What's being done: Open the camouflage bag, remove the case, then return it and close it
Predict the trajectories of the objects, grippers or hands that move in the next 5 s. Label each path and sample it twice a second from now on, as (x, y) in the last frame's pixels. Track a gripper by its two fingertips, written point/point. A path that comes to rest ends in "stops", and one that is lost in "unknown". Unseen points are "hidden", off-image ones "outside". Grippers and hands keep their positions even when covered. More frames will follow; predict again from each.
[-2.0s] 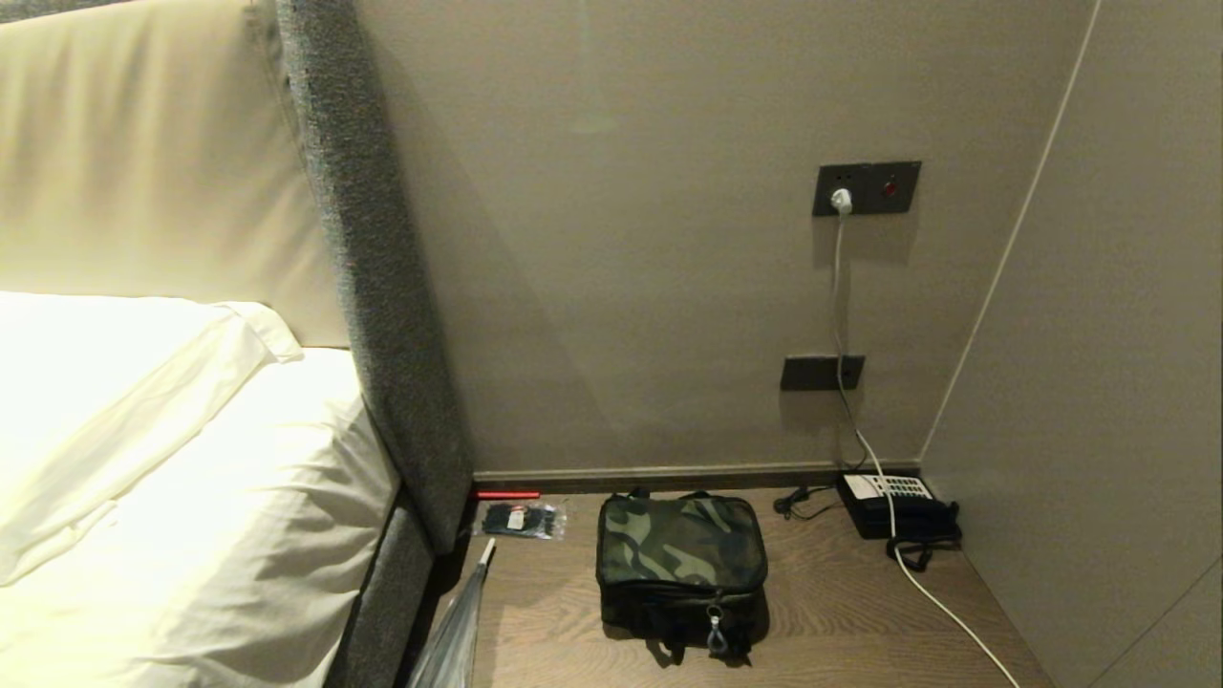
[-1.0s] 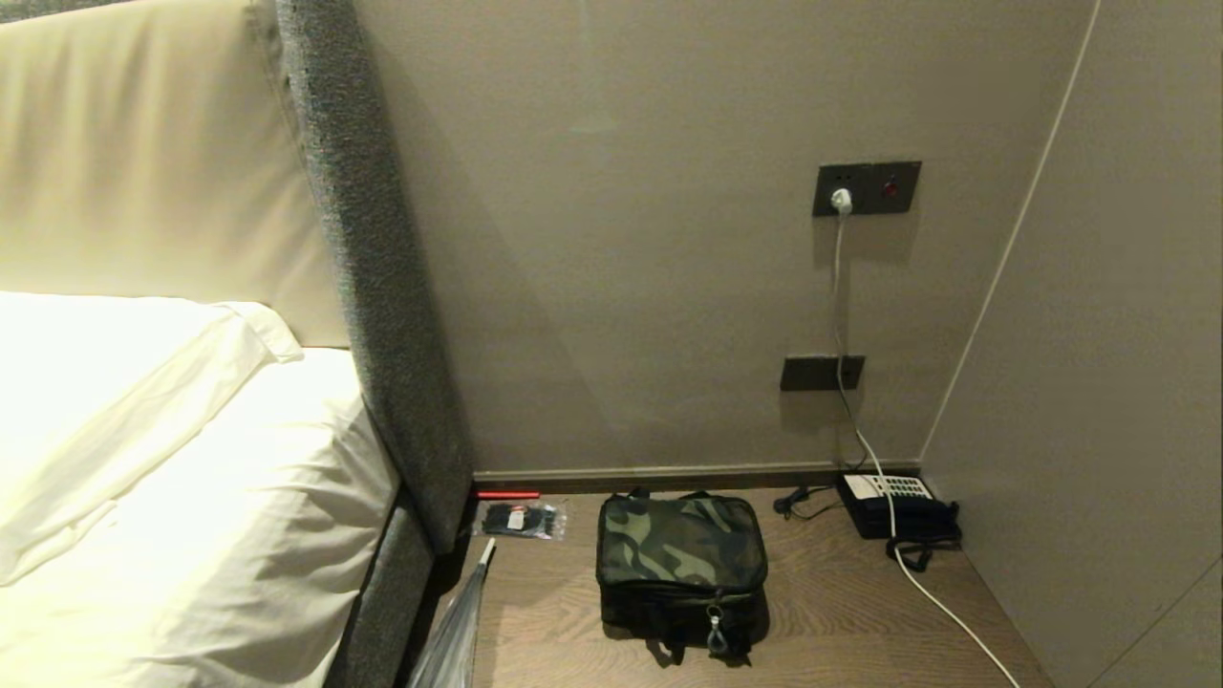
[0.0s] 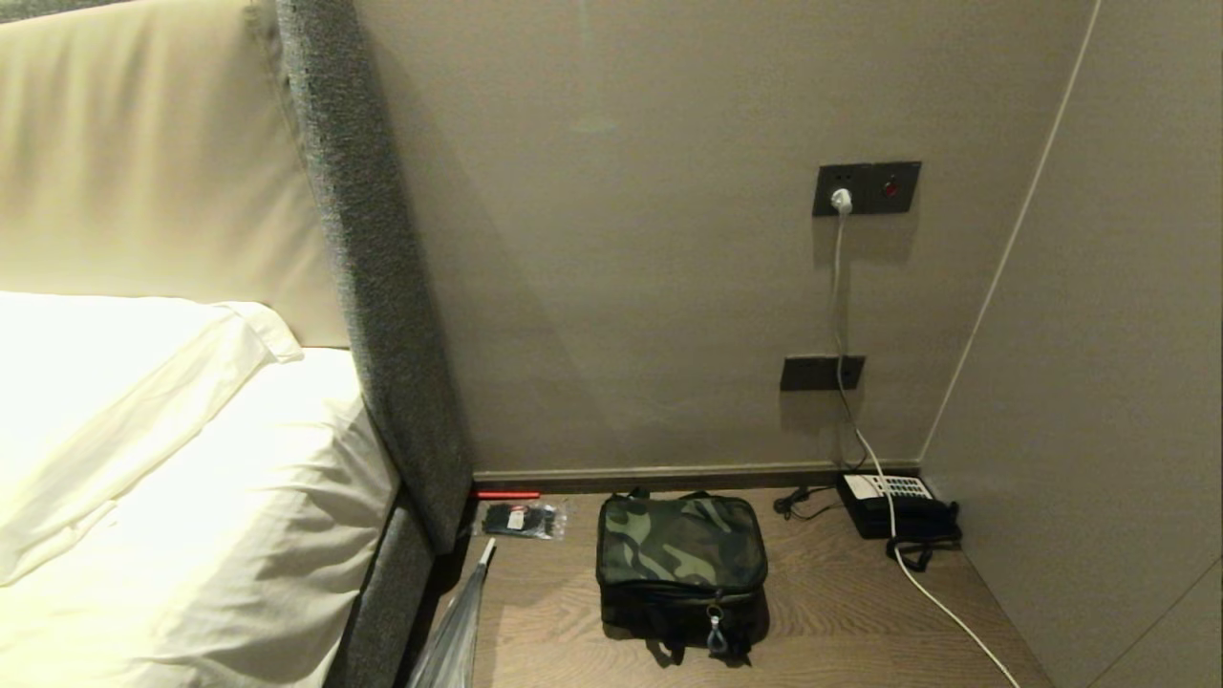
camouflage bag: (682, 570) (682, 566) (682, 543) (683, 514) (685, 488) (687, 460) (690, 433) (694, 405) (701, 378) (707, 351) (714, 325)

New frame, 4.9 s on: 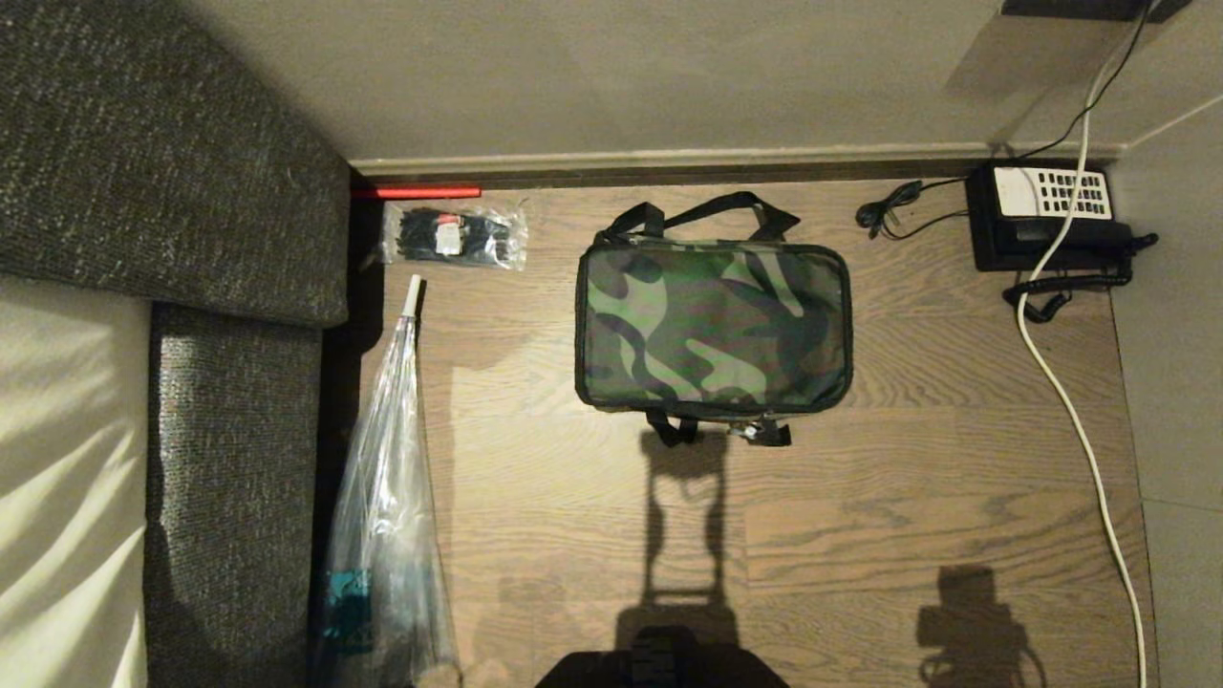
robot's right gripper: outside outside outside outside (945, 501)/(946, 501) (824, 451)/(830, 451) (746, 421)/(787, 418) (727, 453)/(782, 438) (717, 436)/(776, 416) (712, 433)/(774, 412) (708, 424)/(768, 409)

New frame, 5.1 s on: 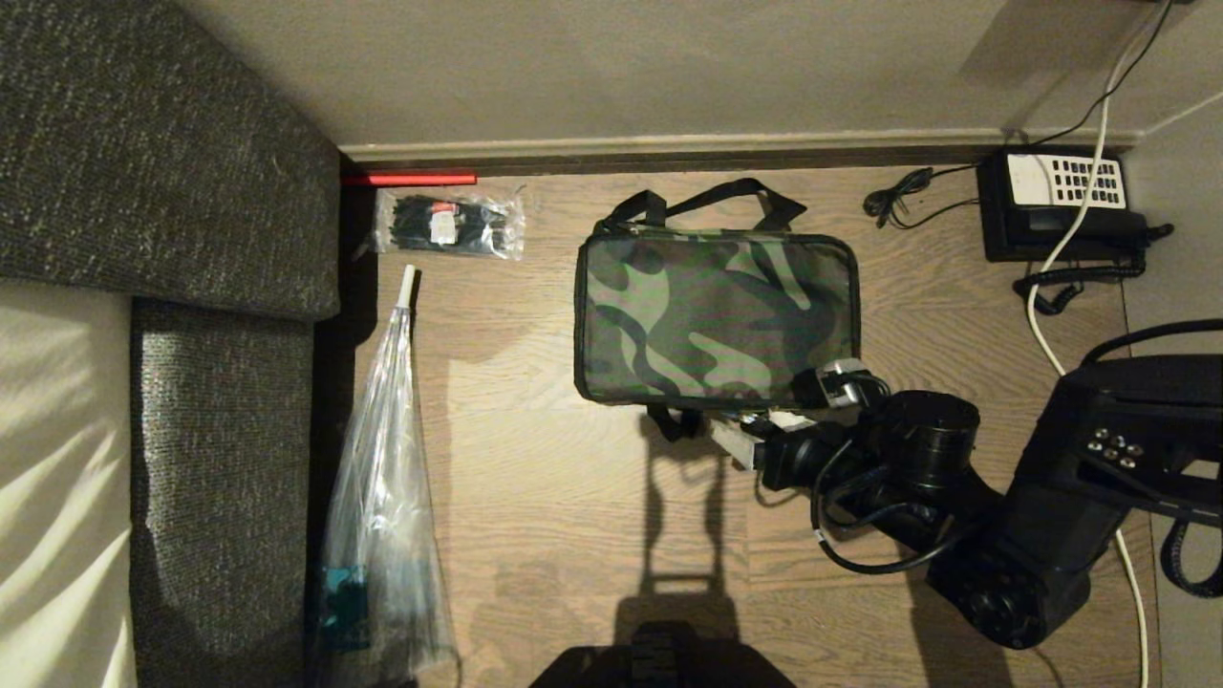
robot's right gripper: (708, 422)/(768, 407) (704, 423)/(764, 407) (724, 428)/(741, 423) (743, 426)/(744, 425) (779, 415)/(780, 415) (807, 414)/(809, 414) (831, 424)/(833, 424) (855, 422)/(856, 421) (889, 420)/(890, 420) (904, 408)/(905, 407) (897, 429)/(898, 429)

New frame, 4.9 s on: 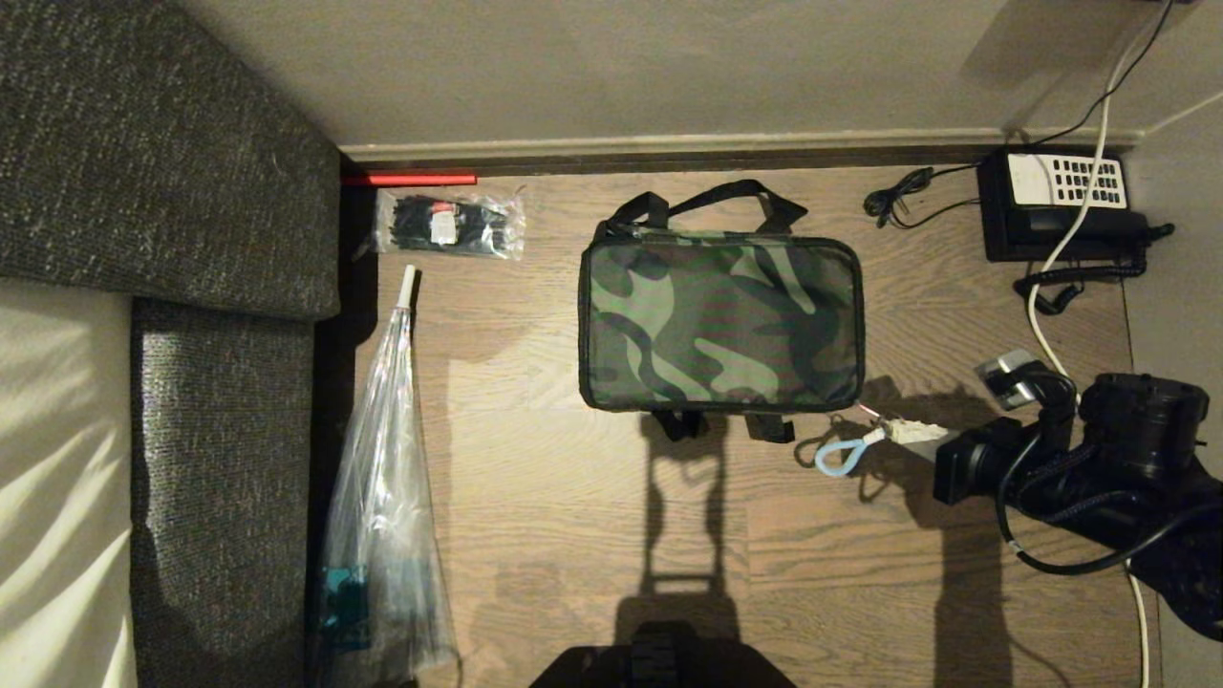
robot's right gripper: (897, 422)/(898, 422) (893, 431)/(894, 430) (899, 403)/(900, 402) (912, 386)/(914, 385) (909, 368)/(910, 368) (894, 380)/(896, 380) (890, 362)/(891, 362) (887, 335)/(888, 335) (878, 315)/(879, 315) (871, 305)/(872, 305) (872, 281)/(873, 281)

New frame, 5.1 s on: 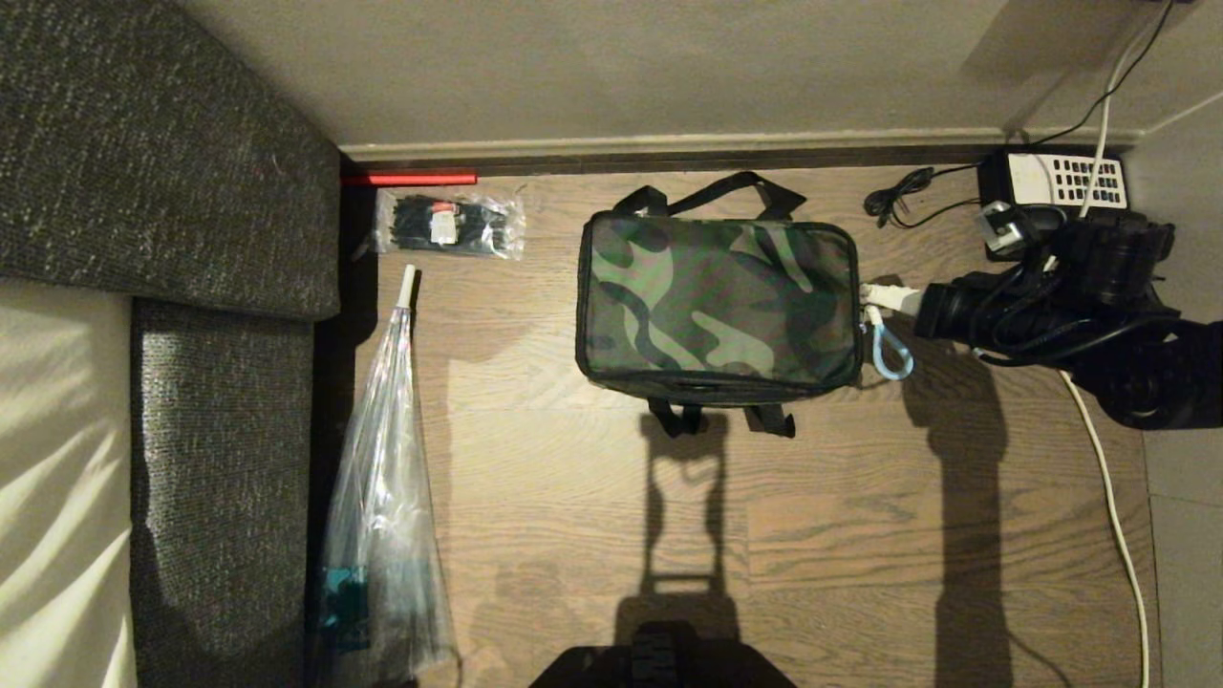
robot's right gripper: (873, 277)/(874, 277) (874, 256)/(875, 256) (873, 228)/(874, 228) (875, 200)/(876, 200) (873, 180)/(874, 181) (868, 185)/(876, 190) (883, 202)/(910, 220) (853, 296)/(880, 326) (827, 306)/(853, 345) (838, 273)/(851, 326) (846, 283)/(848, 292)

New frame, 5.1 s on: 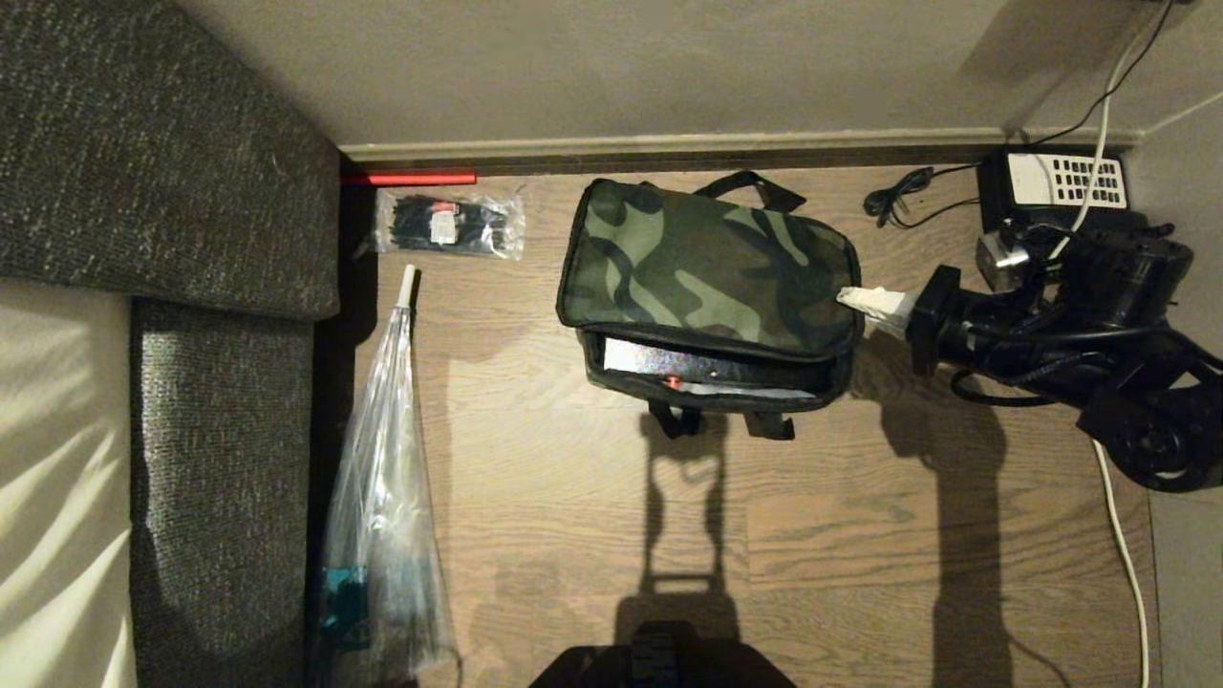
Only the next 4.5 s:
camouflage bag: (713, 300) (718, 295) (723, 292) (728, 289) (732, 248) (725, 234) stops
robot's right gripper: (848, 281)/(848, 283) (857, 236)/(858, 238) (865, 195)/(868, 221) (890, 111)/(881, 174) (919, 42)/(899, 125) (934, 37)/(911, 115) (906, 182)/(905, 186) (919, 368)/(919, 369) (1102, 572)/(1103, 571) outside

